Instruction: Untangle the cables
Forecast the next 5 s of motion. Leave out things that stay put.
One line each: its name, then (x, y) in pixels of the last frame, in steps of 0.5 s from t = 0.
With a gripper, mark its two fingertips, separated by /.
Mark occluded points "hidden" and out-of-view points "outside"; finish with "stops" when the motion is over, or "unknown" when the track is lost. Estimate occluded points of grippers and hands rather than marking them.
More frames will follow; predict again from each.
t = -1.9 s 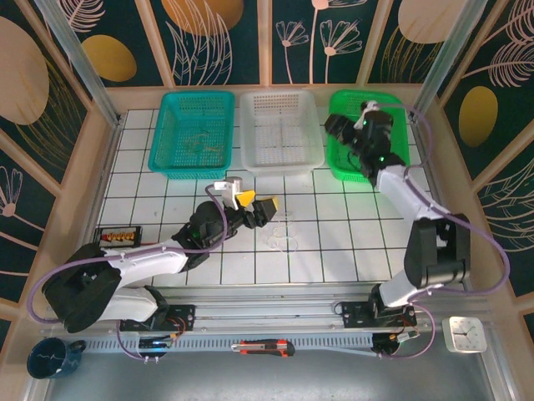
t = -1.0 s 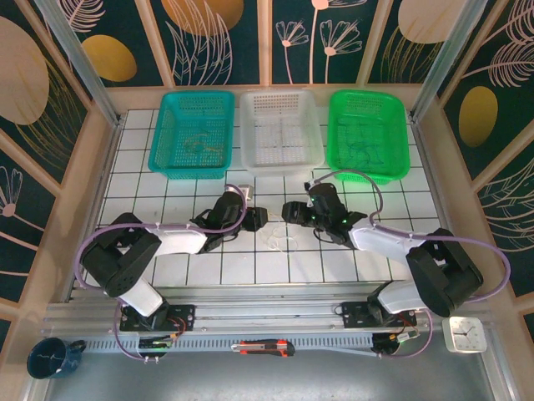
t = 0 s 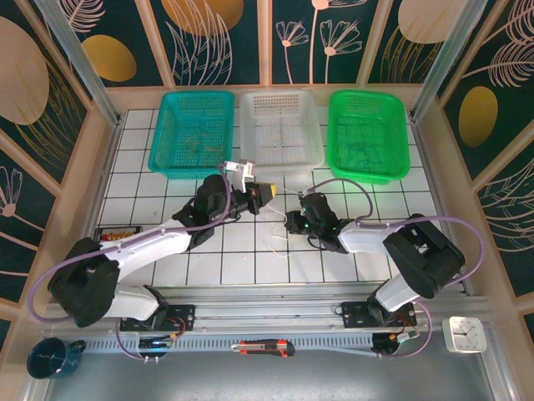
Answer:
white cable: (279, 211) (279, 191) (275, 160) (279, 160) (284, 158) (285, 156) (285, 151) (288, 133) (295, 98) (303, 56) (293, 96)
robot's left gripper: (274, 187)/(274, 187) (263, 163)/(263, 164) (257, 126)/(257, 127) (266, 126)/(266, 126) (269, 121)/(269, 121) (271, 118)/(271, 118) (272, 117)/(272, 117) (266, 77)/(267, 77) (284, 46)/(285, 46) (293, 14)/(293, 14) (294, 69)/(298, 70)
robot's right gripper: (287, 218)/(291, 219) (297, 222)/(300, 222) (296, 221)/(301, 222) (296, 200)/(307, 201) (283, 202)/(292, 200) (284, 197)/(291, 195) (284, 195)/(285, 195) (296, 205)/(296, 205) (293, 190)/(298, 190) (304, 182)/(316, 184) (315, 188)/(328, 190)

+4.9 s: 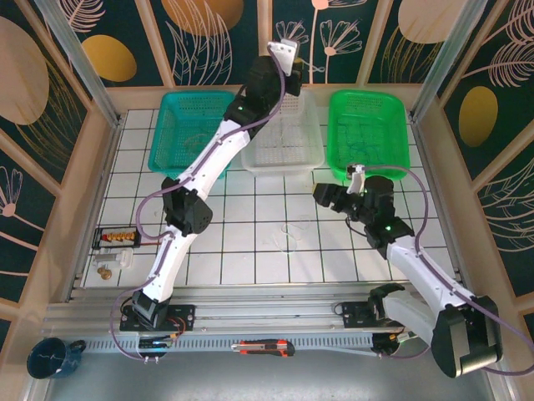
white cable: (295, 89) (284, 127) (276, 140) stops
white cable: (288, 236) (288, 236) (288, 236) (288, 236) (286, 238) (279, 227) (283, 176) (280, 162) (276, 158) (270, 138) (274, 129)
robot's left gripper: (296, 60)/(296, 60) (275, 90)/(300, 98) (254, 111)/(282, 116) (236, 180)/(260, 180) (219, 168)/(243, 163) (220, 173)/(243, 169) (234, 162)/(254, 170) (261, 151)/(276, 171) (273, 140)/(286, 160) (285, 158)/(290, 166) (287, 161)/(292, 169)
robot's right gripper: (314, 187)/(327, 189) (316, 190)/(330, 192) (308, 206)/(322, 207) (284, 227)/(295, 225) (266, 233)/(275, 231) (263, 213)/(263, 213) (274, 134)/(274, 134) (269, 127)/(269, 127) (265, 127)/(265, 127) (255, 92)/(255, 92) (258, 71)/(258, 71)

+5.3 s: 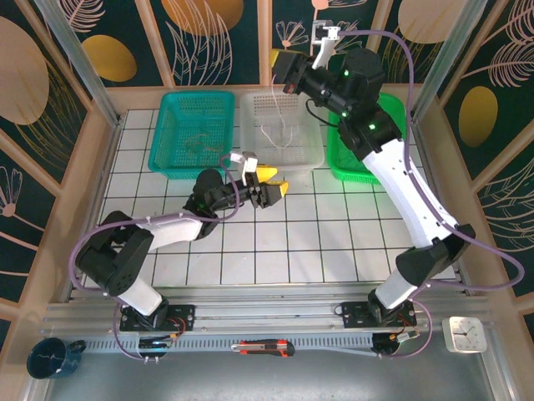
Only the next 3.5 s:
white cable: (278, 125) (285, 121) (284, 136) (284, 140) stops
robot's left gripper: (277, 171)/(287, 183) (255, 183)/(270, 198) (237, 178)/(256, 188) (204, 170)/(229, 171) (147, 183)/(176, 173) (134, 196)/(164, 186) (141, 187)/(172, 182) (145, 184)/(176, 181)
robot's right gripper: (272, 54)/(272, 54) (283, 60)/(283, 60) (273, 107)/(291, 113) (291, 114)/(314, 117) (337, 147)/(366, 153) (369, 172)/(399, 182) (365, 185)/(394, 192) (367, 179)/(395, 185)

